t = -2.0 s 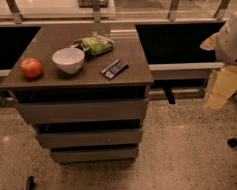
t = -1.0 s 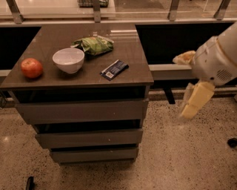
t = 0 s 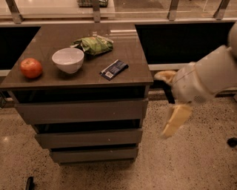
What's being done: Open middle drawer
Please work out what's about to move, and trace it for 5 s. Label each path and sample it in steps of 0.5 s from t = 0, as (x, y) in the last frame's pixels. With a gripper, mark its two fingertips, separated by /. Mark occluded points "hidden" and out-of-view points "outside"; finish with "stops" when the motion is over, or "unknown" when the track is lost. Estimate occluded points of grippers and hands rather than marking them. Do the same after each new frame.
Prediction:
robot gripper: (155, 76)/(163, 137) (140, 94)/(151, 151) (134, 94)/(146, 149) (125, 110)/(132, 157) (122, 114)/(127, 159) (123, 125)/(129, 167) (123, 131)/(129, 170) (122, 128)/(129, 166) (122, 124)/(129, 160) (124, 122)/(130, 156) (126, 124)/(130, 152)

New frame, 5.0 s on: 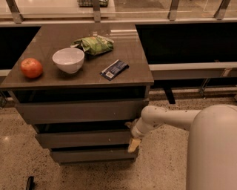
gray drawer: (89, 136) (89, 136) (88, 138) (88, 141) (88, 144) stops
robot gripper: (126, 124)/(130, 152) (125, 127)/(127, 149) (122, 132)/(124, 151) (118, 140)/(121, 159) (113, 150)/(117, 170) (113, 144)/(116, 162) (116, 137)/(117, 144) (118, 137)/(118, 139) (118, 142)/(119, 145) stops

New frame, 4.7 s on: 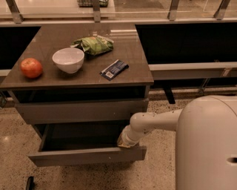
gray drawer: (88, 144) (88, 144) (88, 145) (87, 146) (87, 148) (87, 151) (87, 151) (87, 151) (87, 153) (86, 154) (86, 157)
robot gripper: (117, 143)/(118, 146) (117, 144)/(118, 146) (116, 145)/(117, 147) (115, 144)/(115, 149) (113, 138)/(113, 153) (109, 147)/(110, 156) (108, 151)/(110, 154) (107, 154)/(108, 156) (106, 158)/(108, 160) (105, 162)/(107, 164) (103, 168)/(105, 171)

